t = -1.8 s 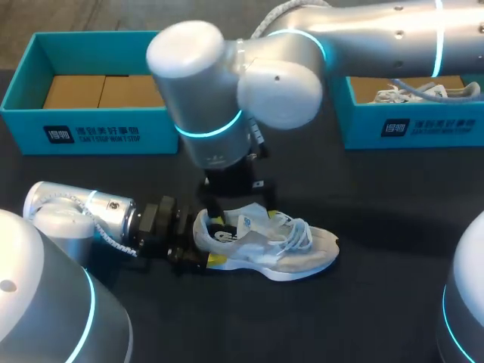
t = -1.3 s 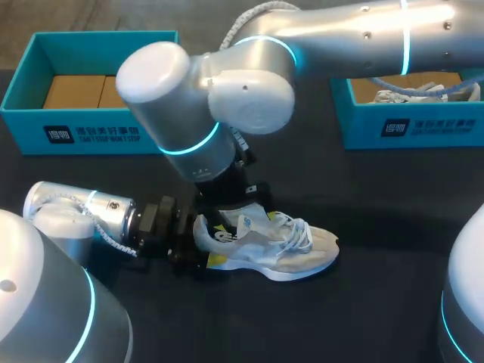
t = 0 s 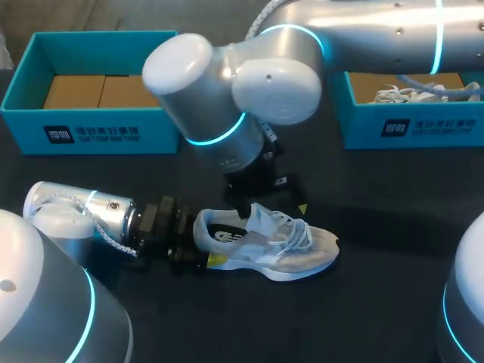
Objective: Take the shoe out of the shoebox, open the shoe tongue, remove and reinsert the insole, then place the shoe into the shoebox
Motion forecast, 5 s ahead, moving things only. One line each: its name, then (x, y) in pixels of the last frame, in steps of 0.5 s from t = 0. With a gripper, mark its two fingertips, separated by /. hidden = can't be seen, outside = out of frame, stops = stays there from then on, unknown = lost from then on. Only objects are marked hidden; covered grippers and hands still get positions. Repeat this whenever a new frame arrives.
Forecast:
robot's right gripper: (260, 221)/(300, 212) (255, 223)/(295, 220) (261, 224)/(282, 222) (257, 227)/(272, 226) (277, 221)/(278, 221) (309, 221)/(311, 221) (327, 228)/(328, 228) (311, 215)/(335, 228) (281, 194)/(327, 204) (264, 188)/(286, 183) (258, 190)/(258, 190)

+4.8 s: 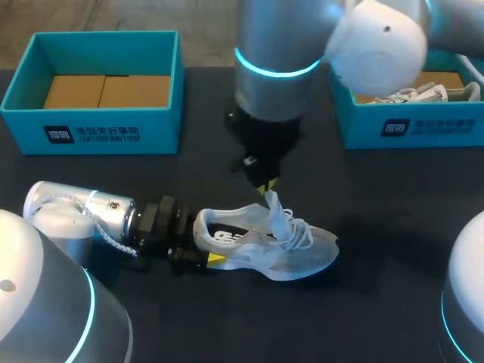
robot's right gripper: (261, 191)/(263, 190) (247, 194)/(247, 194) (232, 203)/(232, 203) (227, 216)/(227, 216) (232, 226)/(232, 226) (237, 231)/(237, 231) (249, 233)/(249, 233) (256, 236)/(258, 227) (258, 246)/(262, 232) (256, 250)/(260, 239) (256, 245)/(257, 241)

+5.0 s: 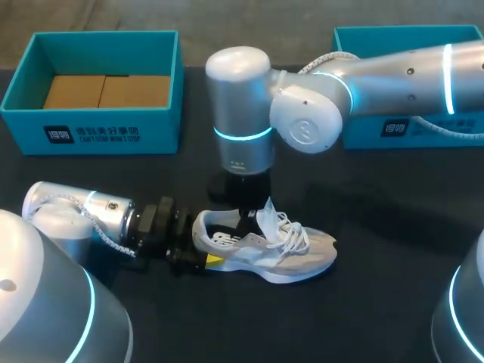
robot's right gripper: (256, 245)/(257, 241) (252, 248)/(252, 248) (248, 243)/(248, 243) (255, 242)/(256, 242) (259, 237)/(259, 237) (254, 241)/(259, 223) (245, 232)/(248, 216) (244, 221)/(247, 207) (235, 219)/(239, 207) (231, 221)/(233, 215) (232, 213)/(232, 213)

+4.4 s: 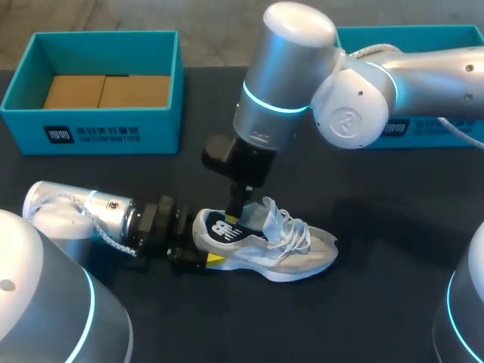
robot's right gripper: (231, 222)/(234, 214) (231, 217)/(231, 217) (239, 192)/(239, 192) (253, 158)/(253, 158) (265, 145)/(265, 145) (263, 138)/(263, 138) (253, 152)/(253, 152) (236, 178)/(241, 172) (232, 191)/(235, 188) (233, 191)/(234, 189) (224, 207)/(230, 200)

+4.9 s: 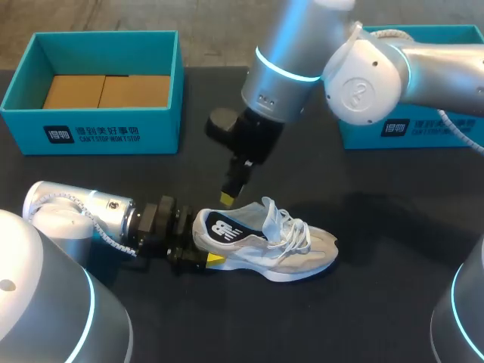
robot's right gripper: (226, 204)/(231, 197) (224, 216)/(232, 209) (228, 223)/(237, 216) (228, 230)/(238, 222) (228, 233)/(237, 225) (228, 236)/(236, 228) (227, 229)/(228, 229) (227, 229)/(229, 226) (227, 235)/(236, 228) (228, 238)/(236, 231) (227, 233)/(228, 233)

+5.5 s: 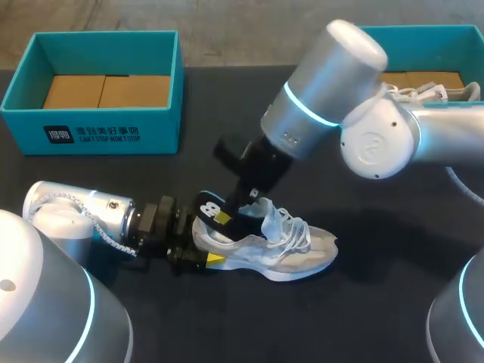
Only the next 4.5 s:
black insole with white logo: (253, 233) (249, 225) (247, 217) (246, 199) (245, 173) (244, 147) (254, 126) (265, 110) (282, 103) (303, 85)
robot's right gripper: (219, 221)/(219, 220) (219, 203)/(219, 202) (228, 194)/(227, 193) (224, 174)/(224, 173) (219, 137)/(219, 136) (225, 131)/(225, 130) (227, 104)/(228, 103) (243, 79)/(244, 78) (257, 59)/(258, 58) (295, 44)/(295, 44)

